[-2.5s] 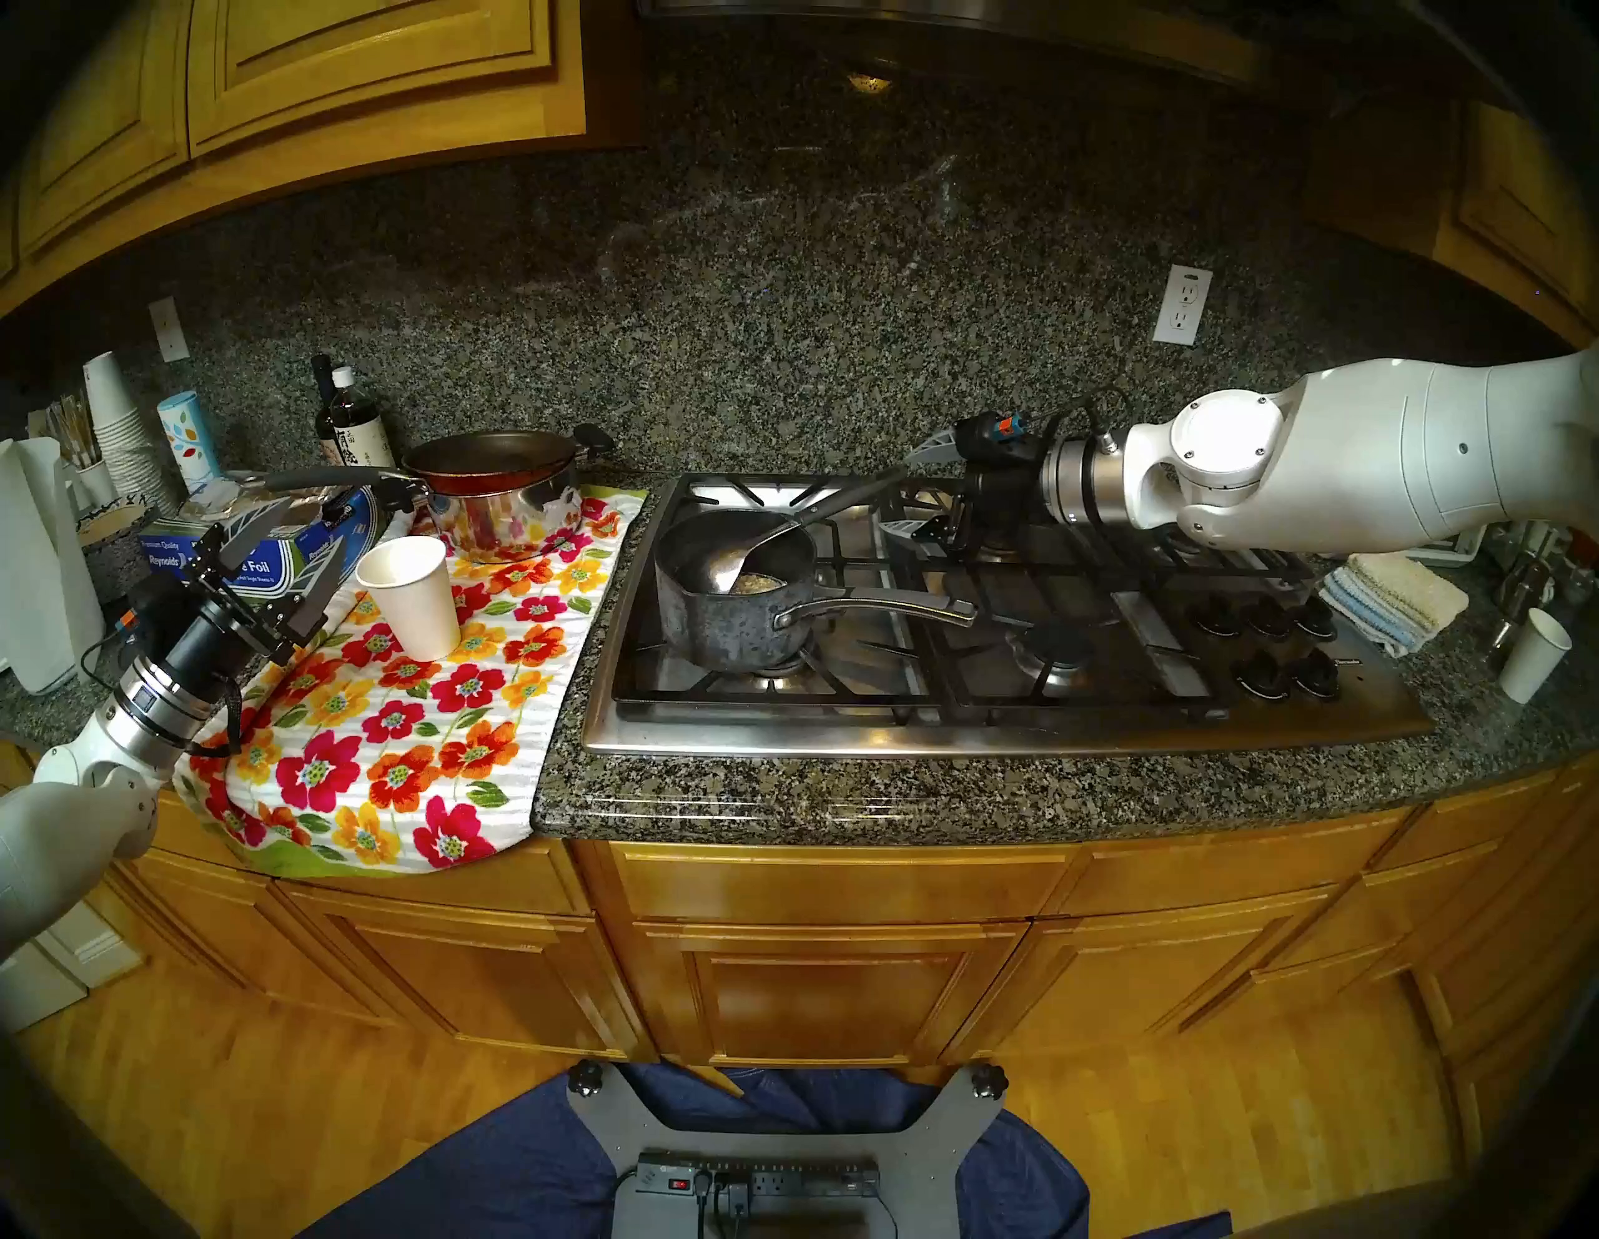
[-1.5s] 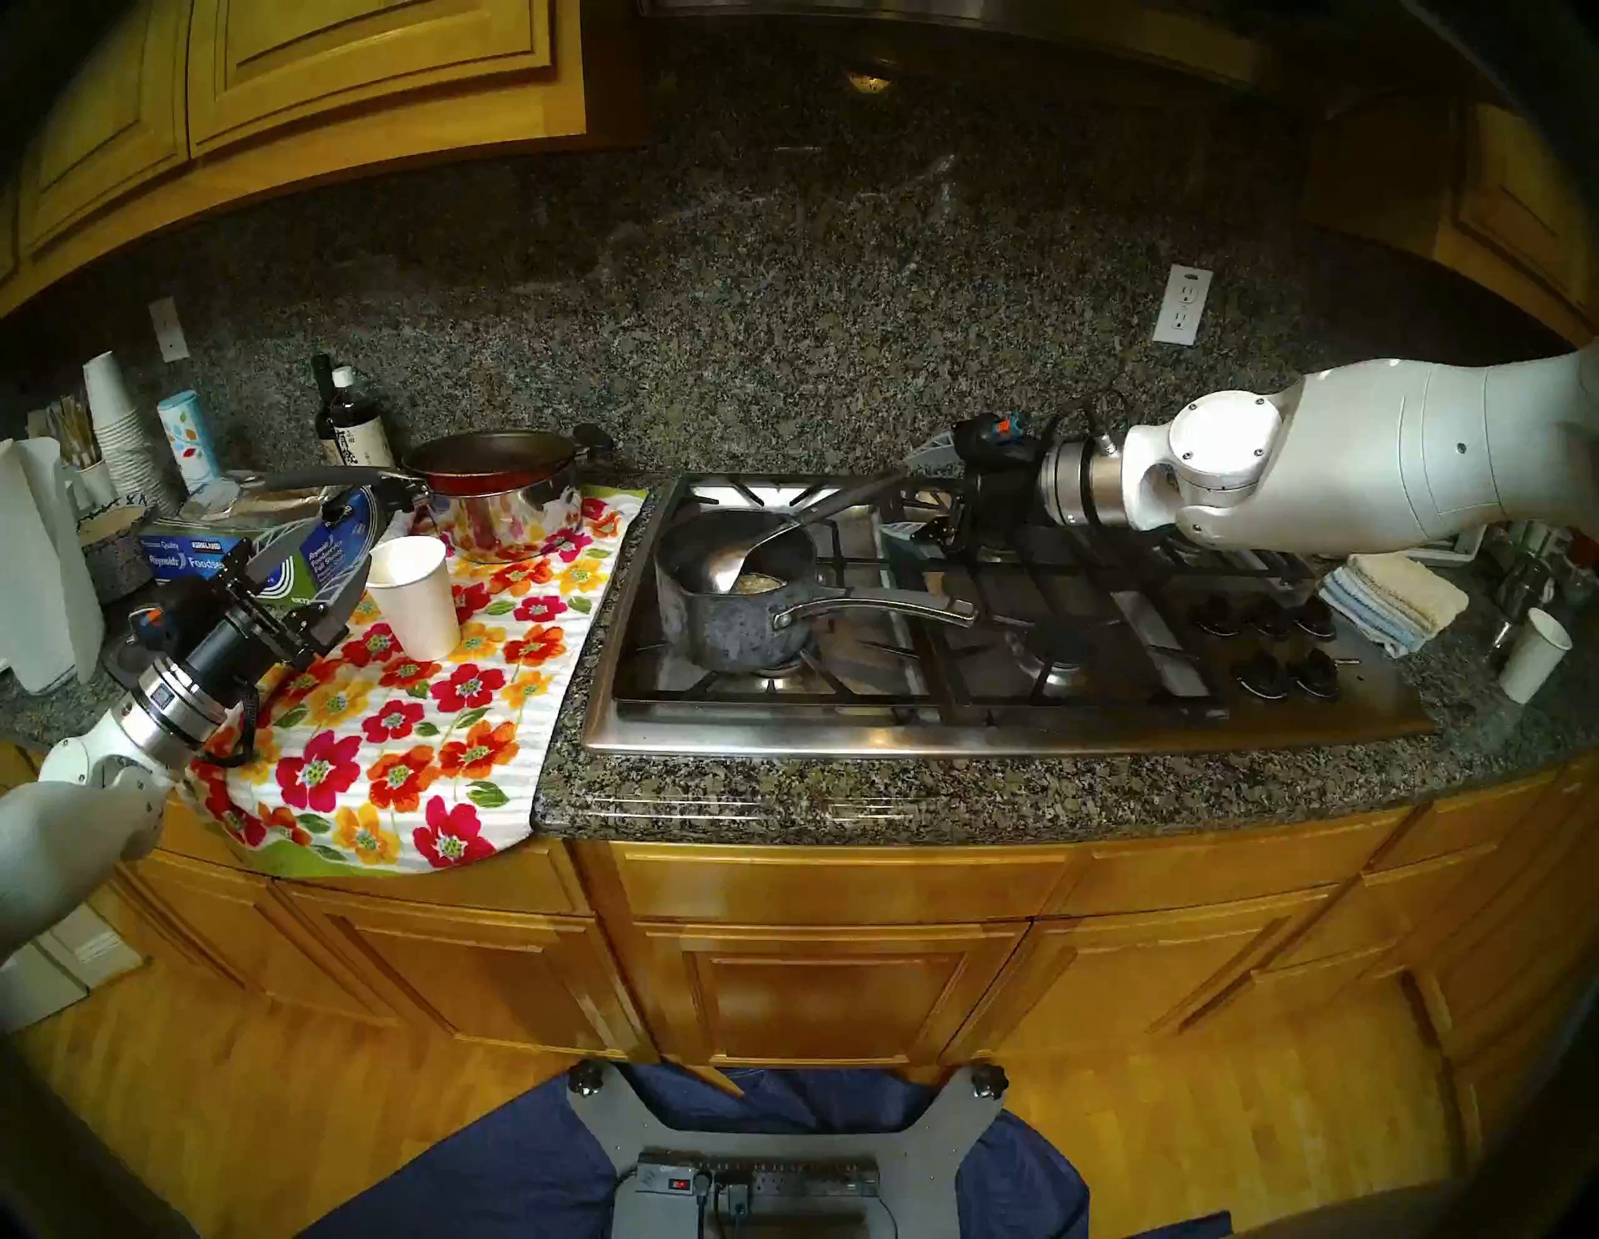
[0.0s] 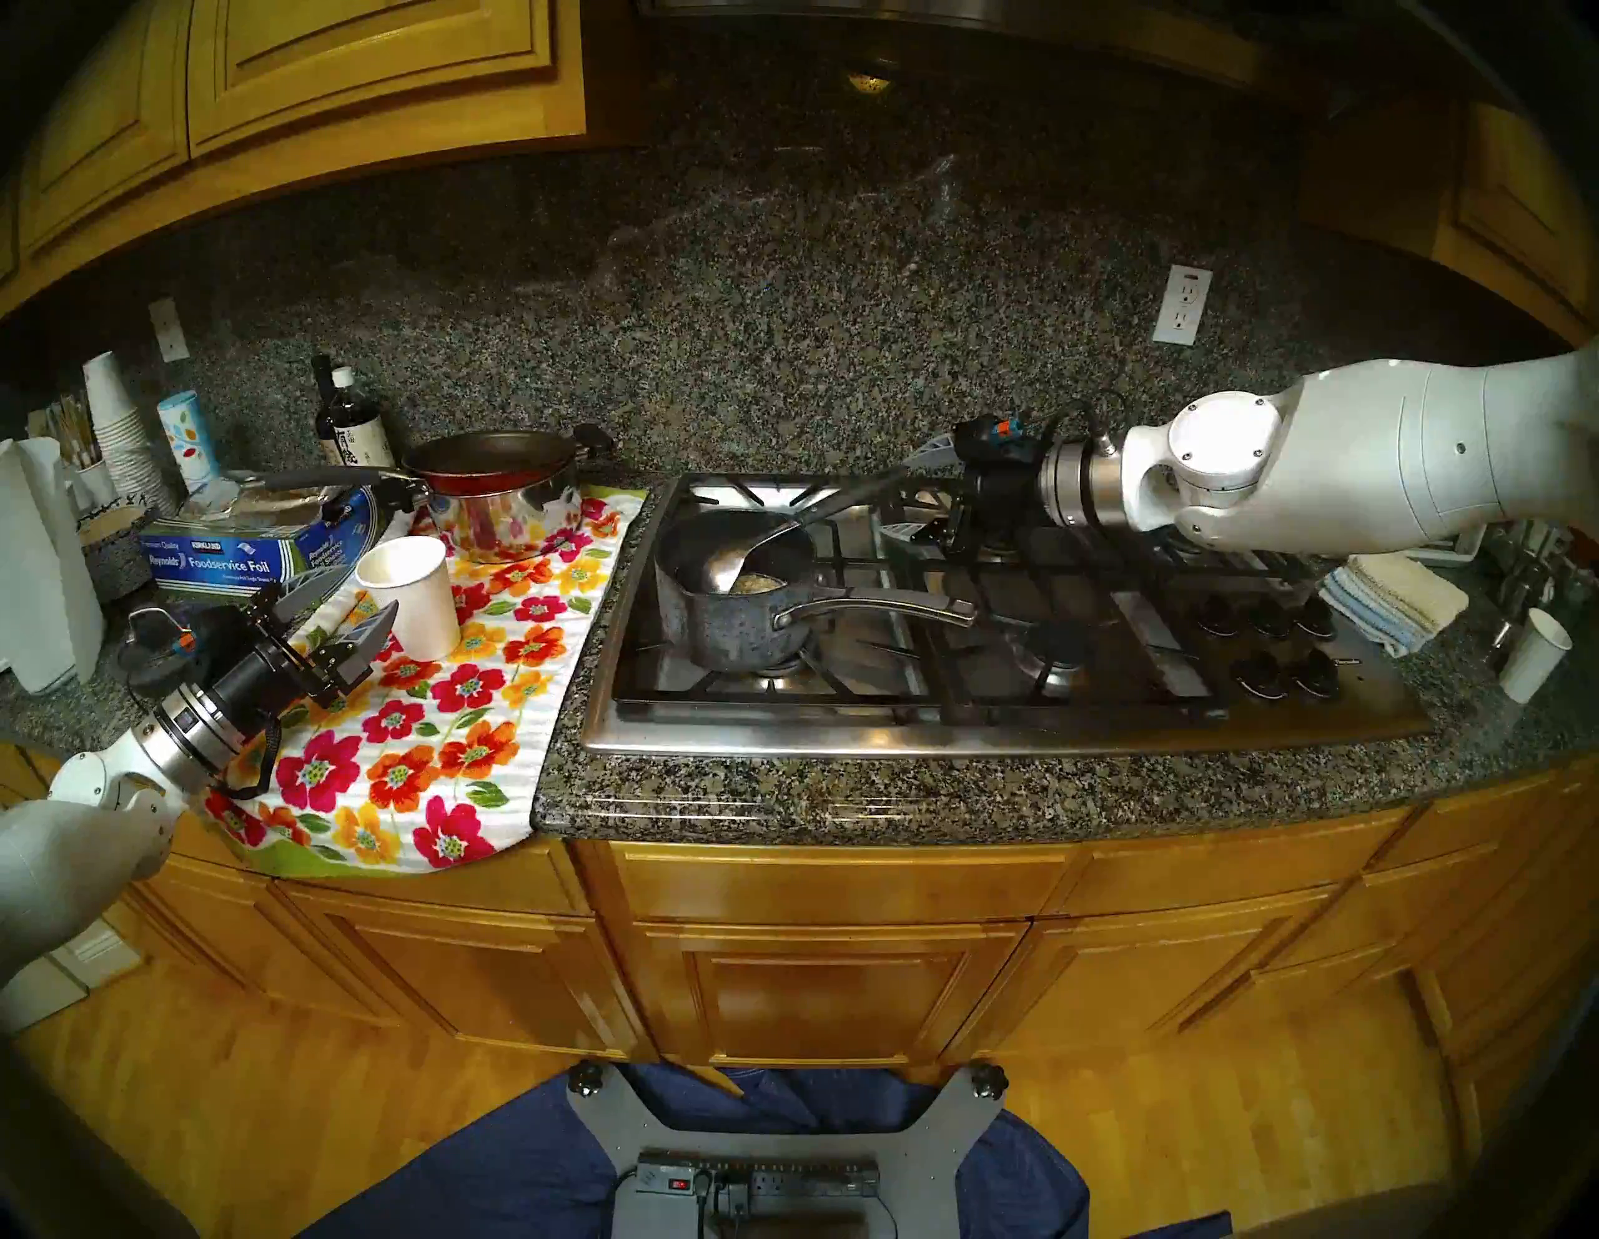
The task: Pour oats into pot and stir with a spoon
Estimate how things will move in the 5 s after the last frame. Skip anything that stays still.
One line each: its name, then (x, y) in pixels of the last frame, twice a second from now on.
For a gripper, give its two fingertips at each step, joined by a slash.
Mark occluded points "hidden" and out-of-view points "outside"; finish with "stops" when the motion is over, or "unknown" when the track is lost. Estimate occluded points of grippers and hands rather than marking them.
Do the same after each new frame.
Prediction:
robot's left gripper: (313, 590)/(361, 628) (317, 605)/(365, 641) (327, 614)/(374, 644) (335, 616)/(380, 654) (324, 615)/(366, 663) (311, 620)/(354, 668) (305, 618)/(351, 660) (316, 620)/(363, 656) (331, 618)/(379, 653) (341, 609)/(388, 643) (357, 599)/(404, 635)

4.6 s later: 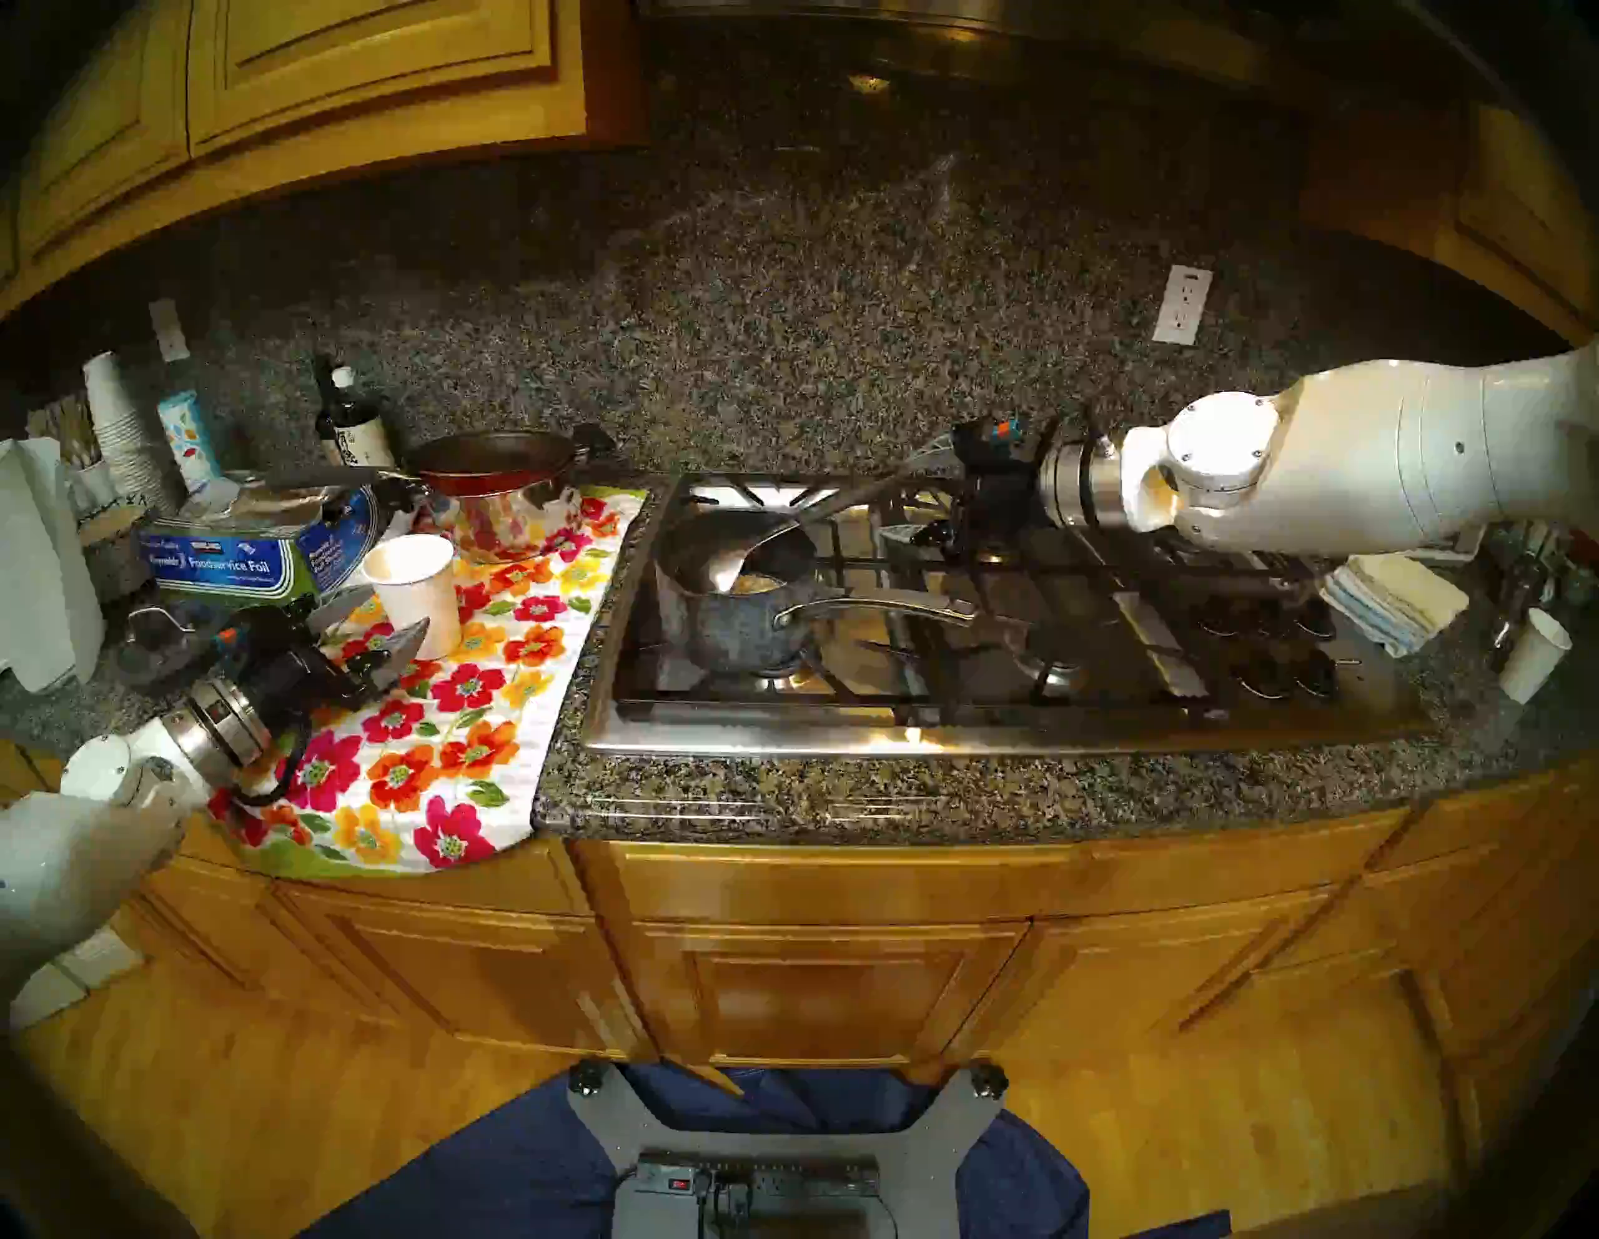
robot's left gripper: (345, 606)/(392, 640) (358, 600)/(405, 635) (353, 606)/(399, 642) (355, 602)/(401, 638) (346, 602)/(393, 637) (352, 600)/(399, 636) (355, 597)/(402, 632) (366, 587)/(413, 622) (375, 579)/(419, 611) (394, 590)/(402, 596) (392, 589)/(404, 600)

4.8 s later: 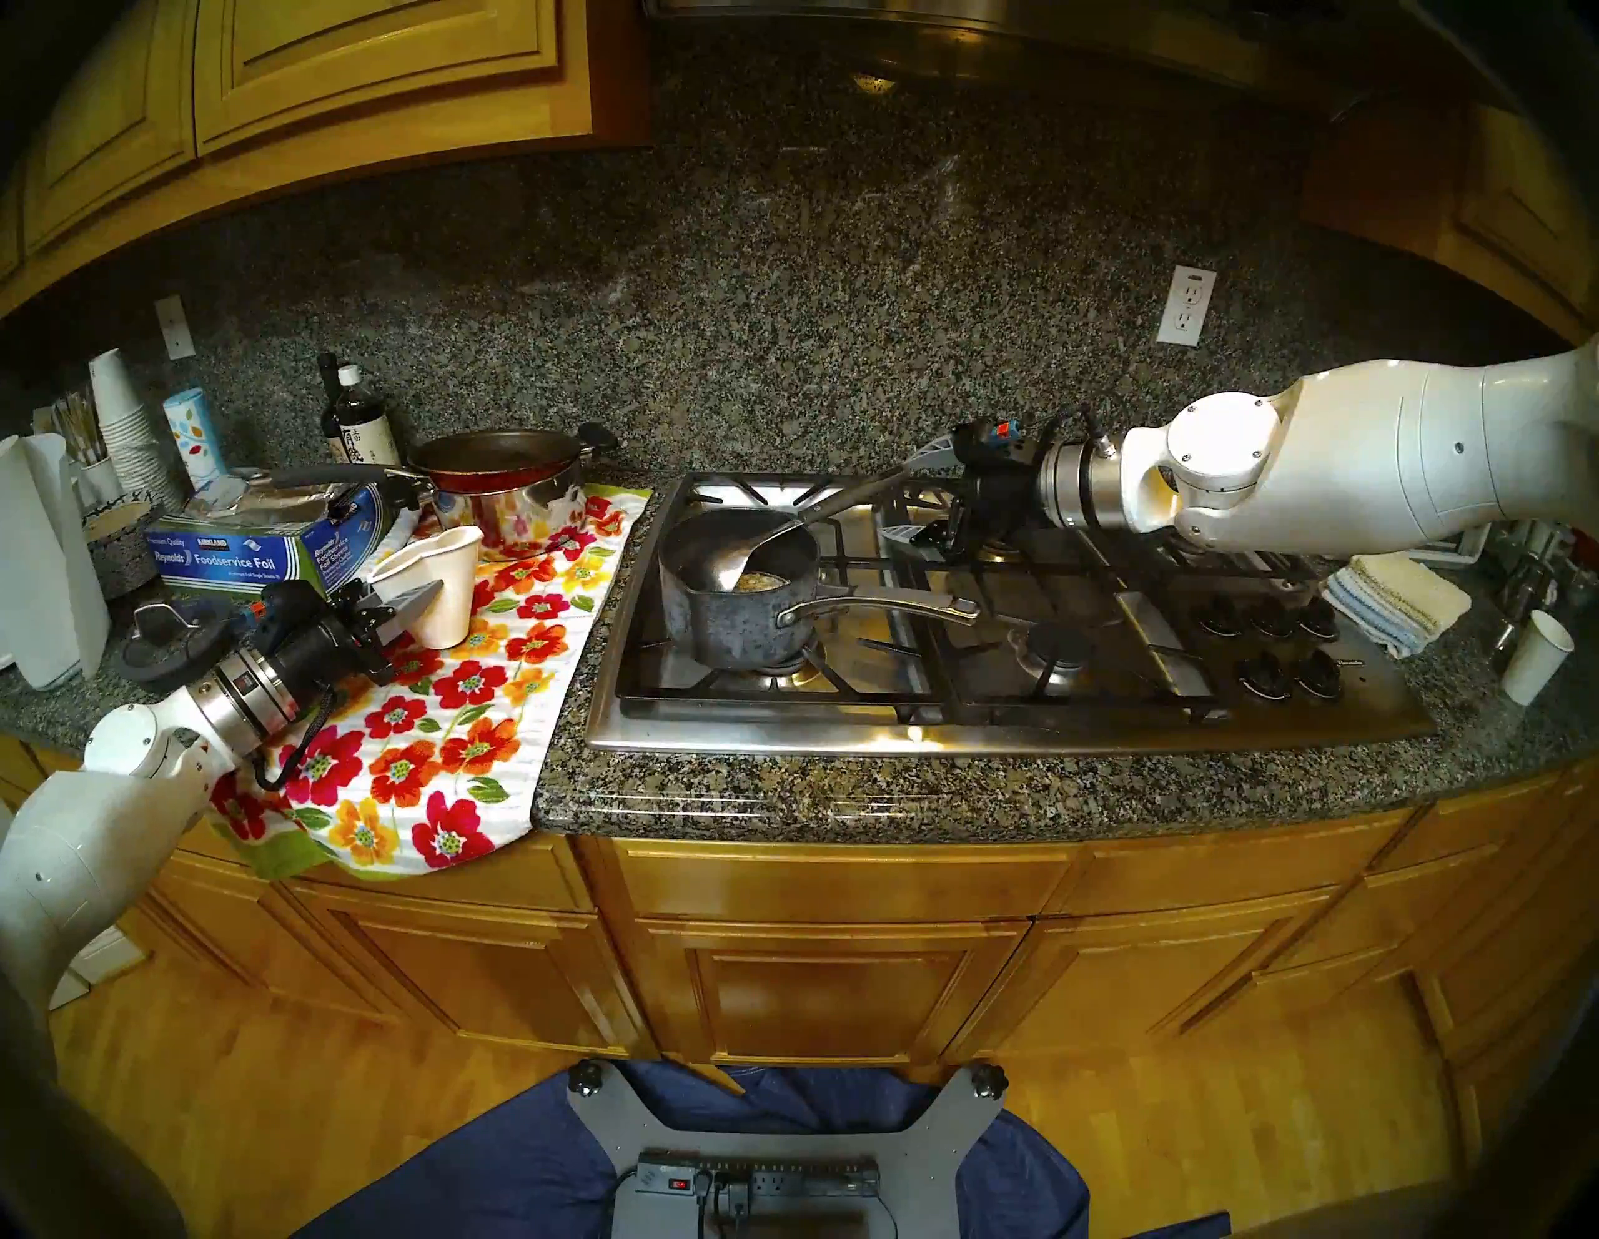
white paper cup: (430, 585) (423, 561) (417, 537) (415, 505) (450, 490) (477, 487) (505, 485) (542, 481) (574, 482) (598, 487) (622, 492)
robot's left gripper: (392, 590)/(402, 598) (389, 580)/(402, 593) (372, 542)/(387, 558) (365, 509)/(381, 528) (397, 482)/(409, 505) (418, 471)/(427, 497) (449, 466)/(455, 494) (498, 463)/(501, 492) (516, 450)/(519, 478) (531, 472)/(530, 500) (567, 461)/(566, 489)

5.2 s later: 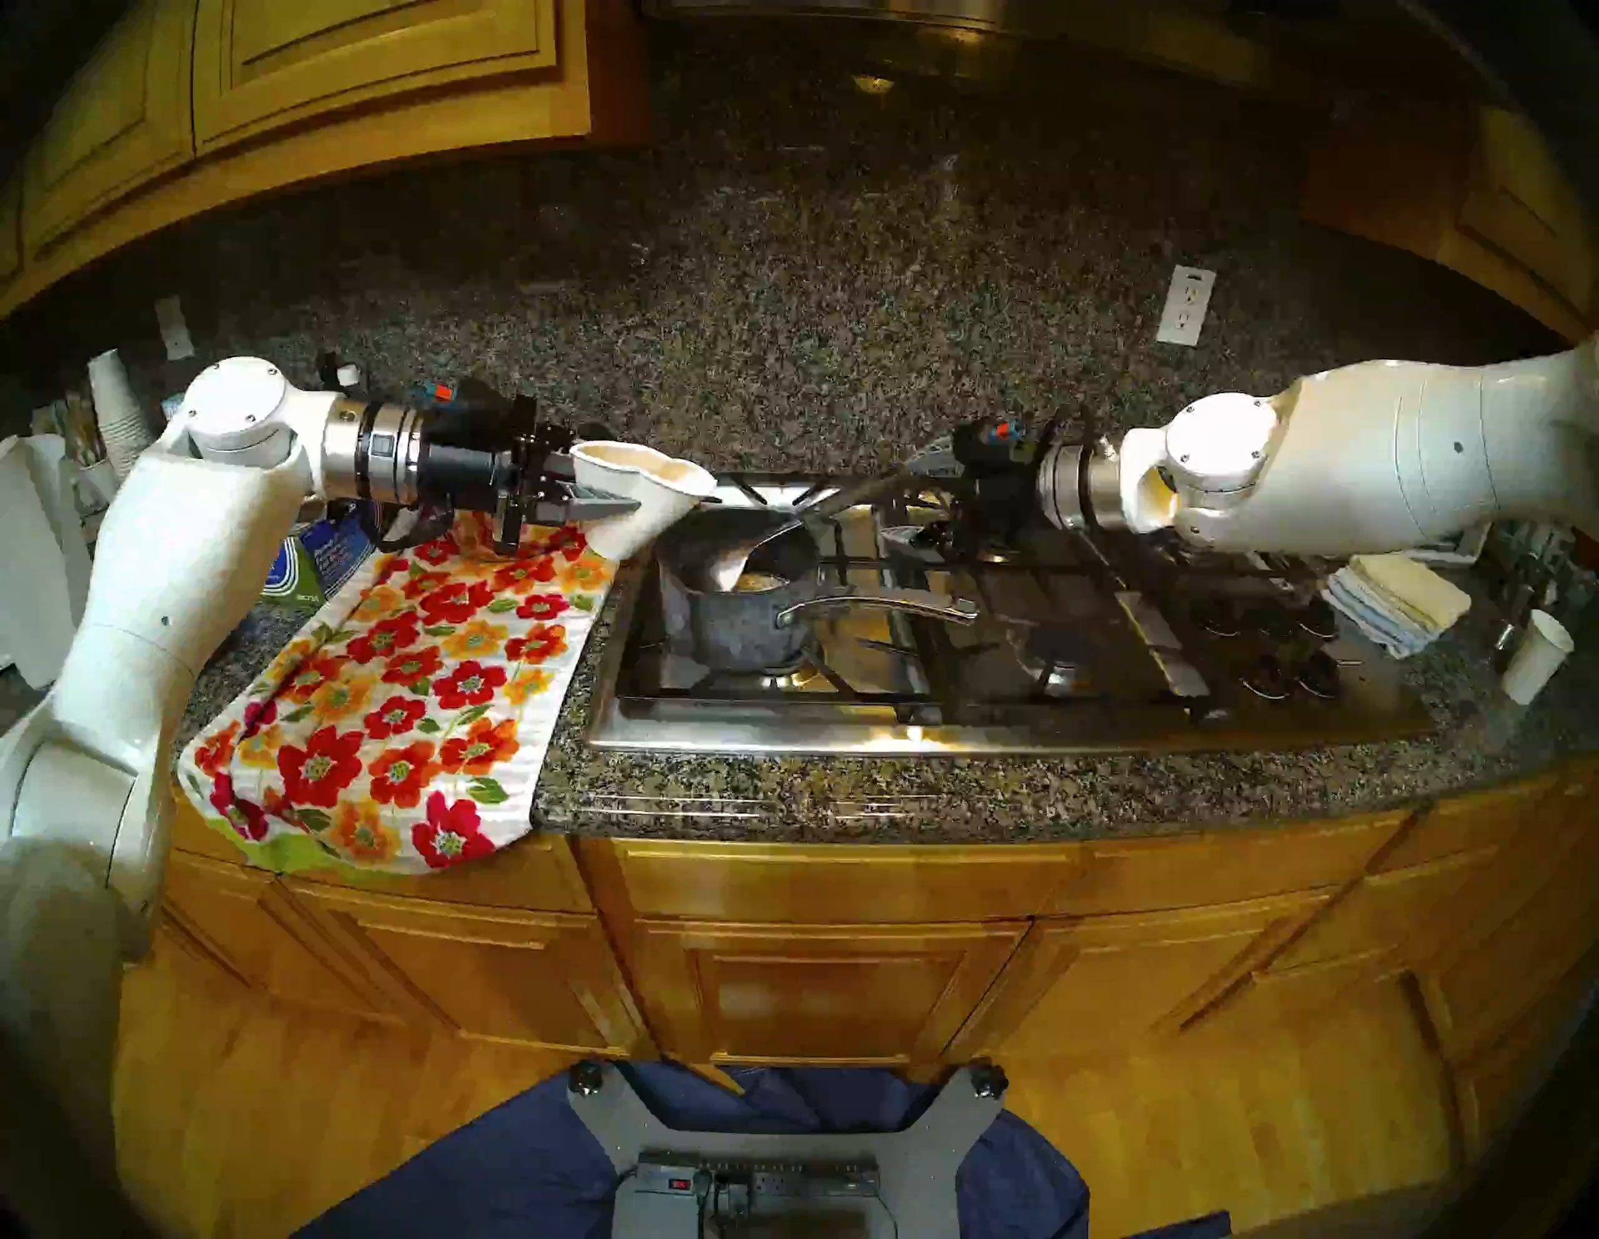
white paper cup: (632, 495) (640, 501) (618, 488) (617, 485) (621, 482) (617, 474) (618, 481) (622, 488) (625, 492) (628, 477) (635, 461)
robot's left gripper: (586, 461)/(585, 489) (606, 472)/(602, 501) (582, 465)/(577, 494) (575, 437)/(569, 466) (591, 448)/(583, 478) (585, 433)/(577, 462) (592, 444)/(582, 473) (597, 448)/(586, 478) (601, 460)/(588, 490) (603, 440)/(589, 470) (614, 416)/(600, 446)

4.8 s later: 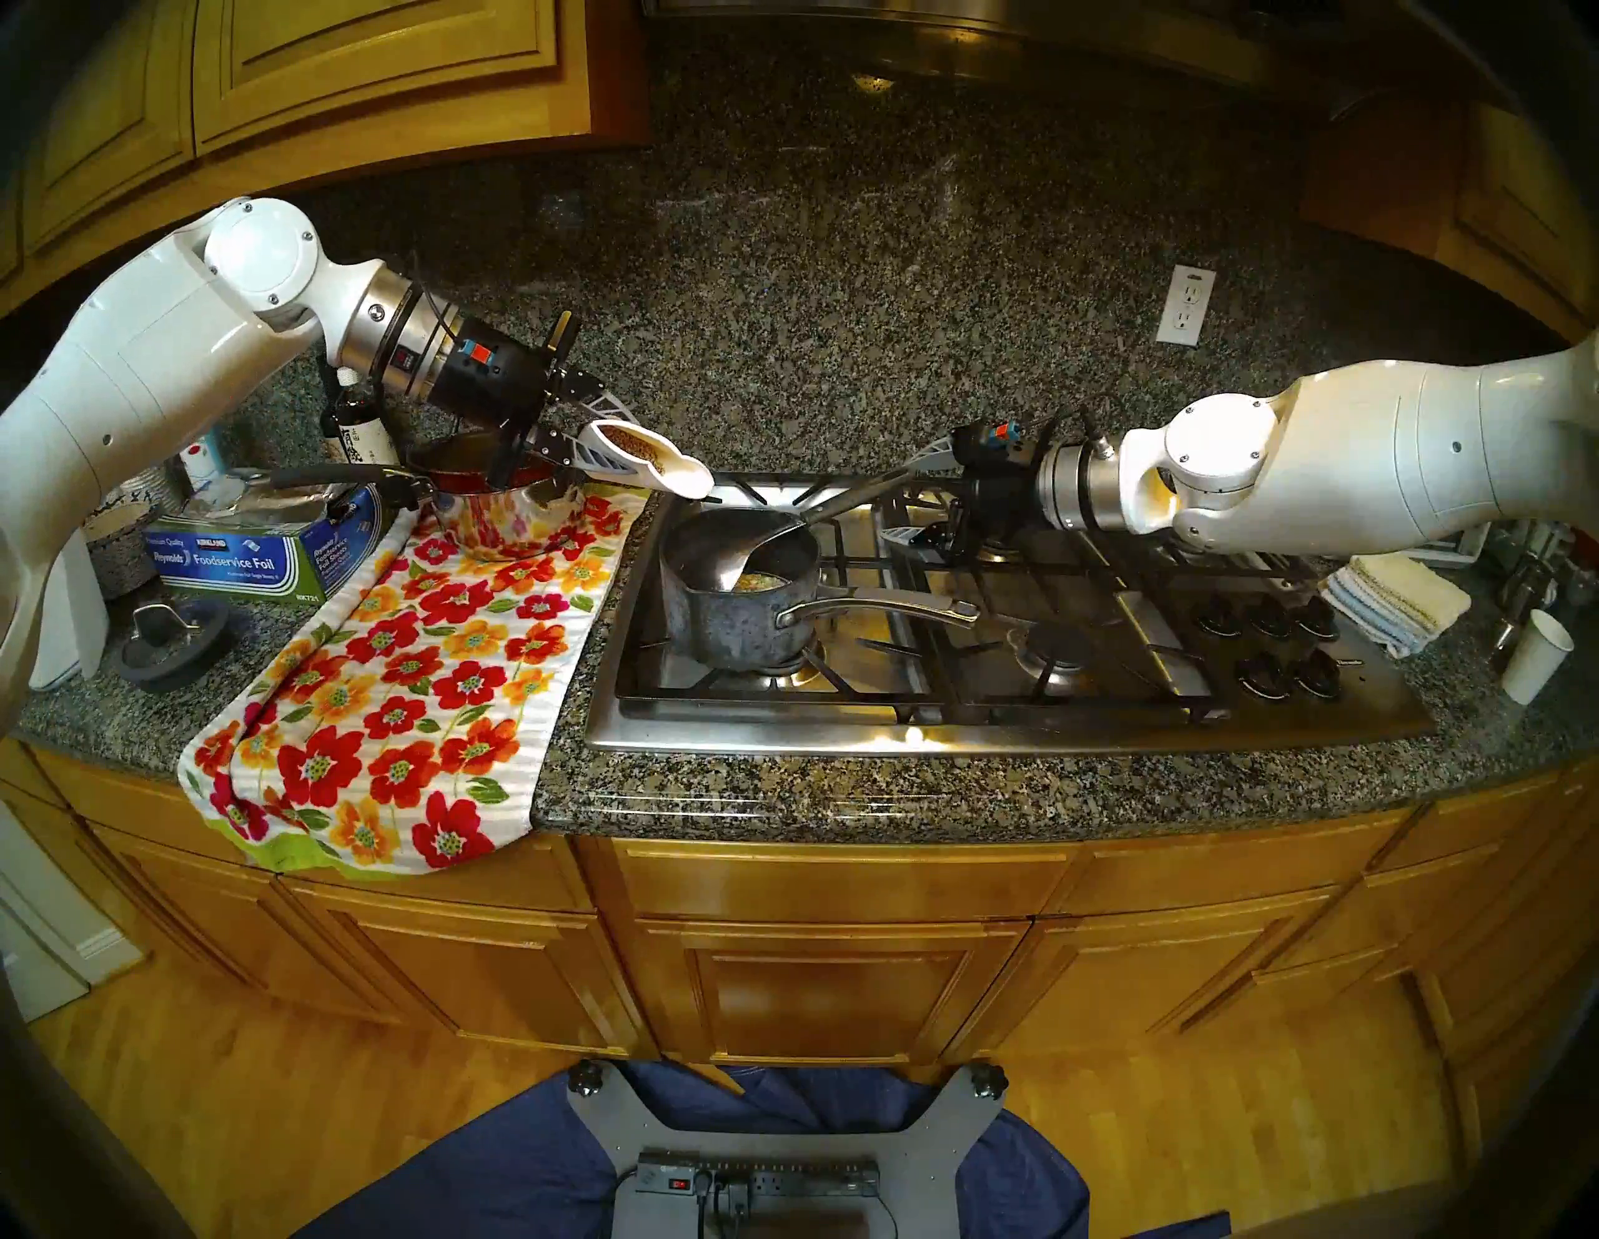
white paper cup: (632, 455) (638, 470) (641, 481) (640, 483) (638, 486) (643, 490) (652, 495) (653, 489) (654, 478) (687, 443) (703, 401)
robot's left gripper: (609, 417)/(595, 448) (619, 427)/(604, 457) (613, 451)/(596, 479) (606, 433)/(588, 461) (612, 444)/(593, 470) (616, 460)/(594, 483) (636, 467)/(612, 488) (638, 460)/(612, 479) (636, 453)/(611, 470) (671, 405)/(648, 426) (680, 353)/(662, 381)

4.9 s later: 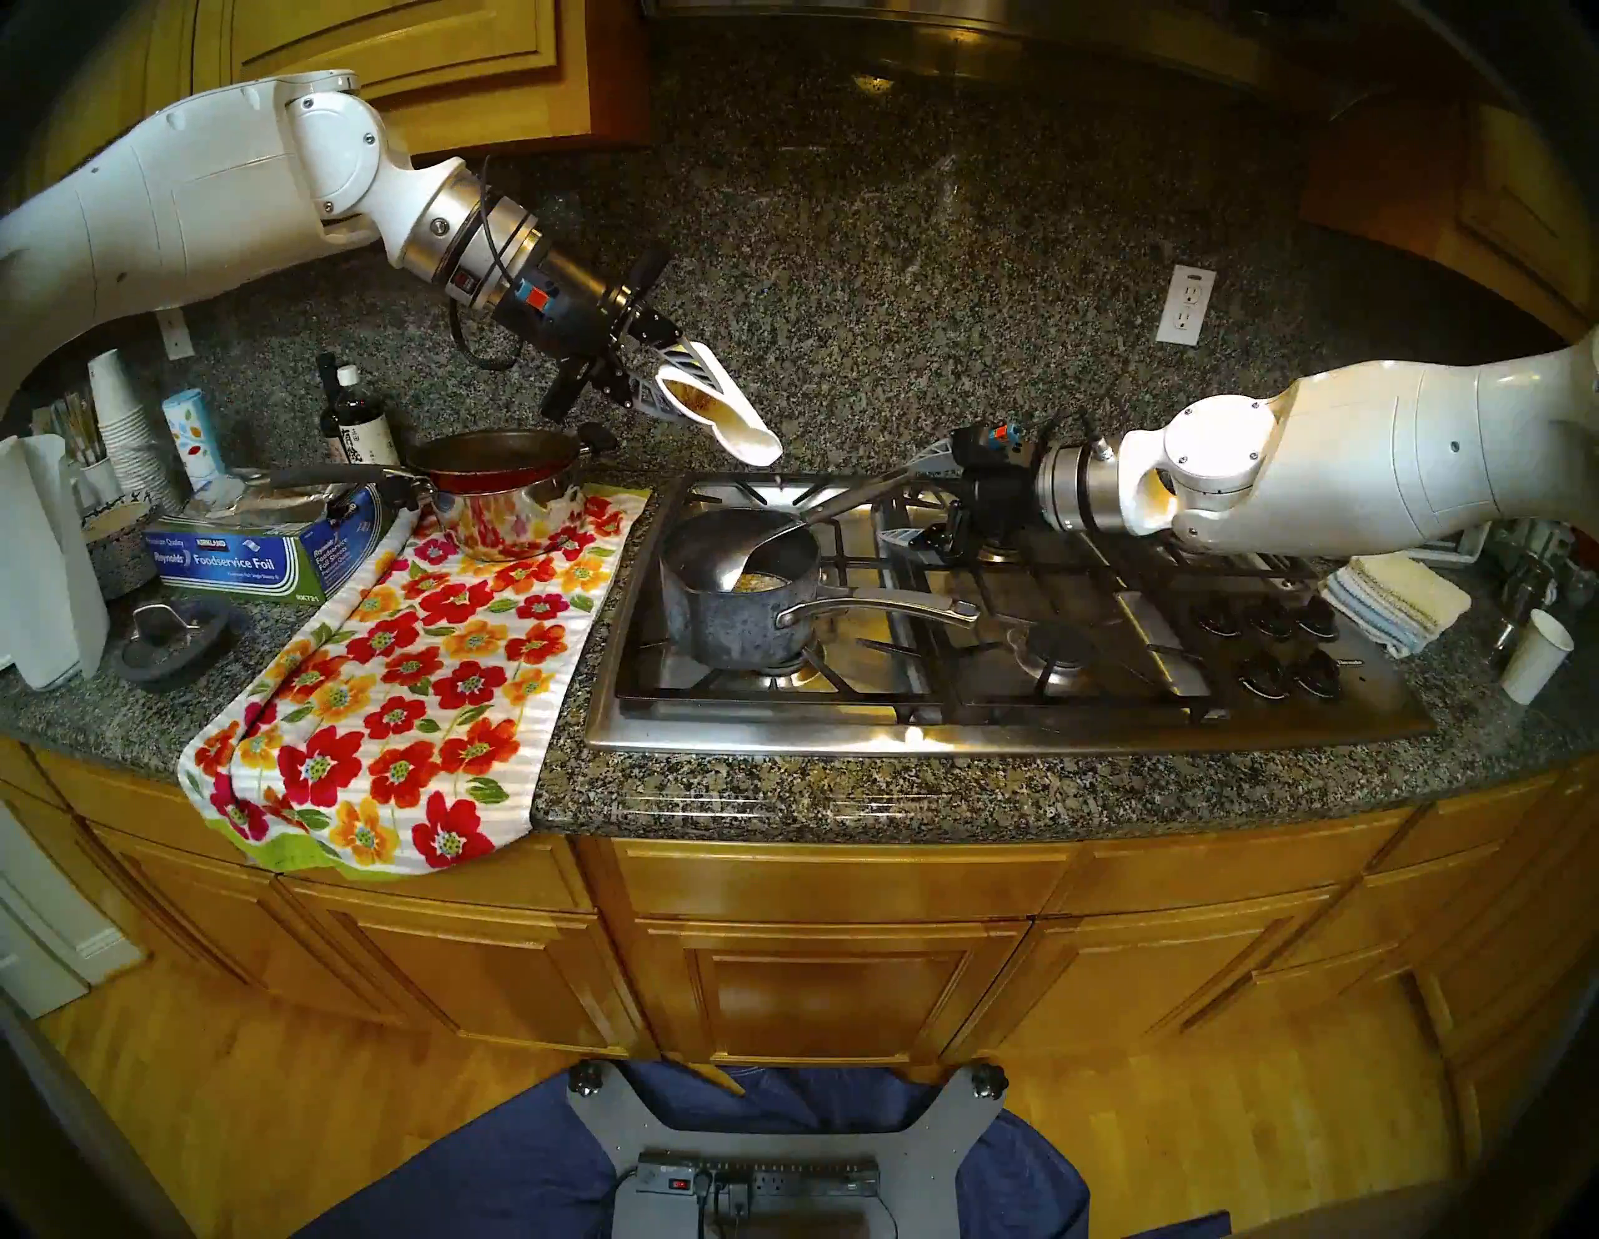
white paper cup: (707, 407) (687, 375) (655, 345) (622, 347) (575, 370) (538, 413) (501, 457) (468, 498) (450, 530) (440, 532) (431, 538)
robot's left gripper: (682, 362)/(664, 389) (651, 334)/(639, 365) (608, 312)/(603, 345) (572, 322)/(574, 355) (526, 349)/(530, 380) (484, 400)/(491, 430) (445, 455)/(455, 487) (421, 481)/(432, 514) (402, 513)/(416, 549) (384, 515)/(406, 552) (380, 527)/(405, 565)

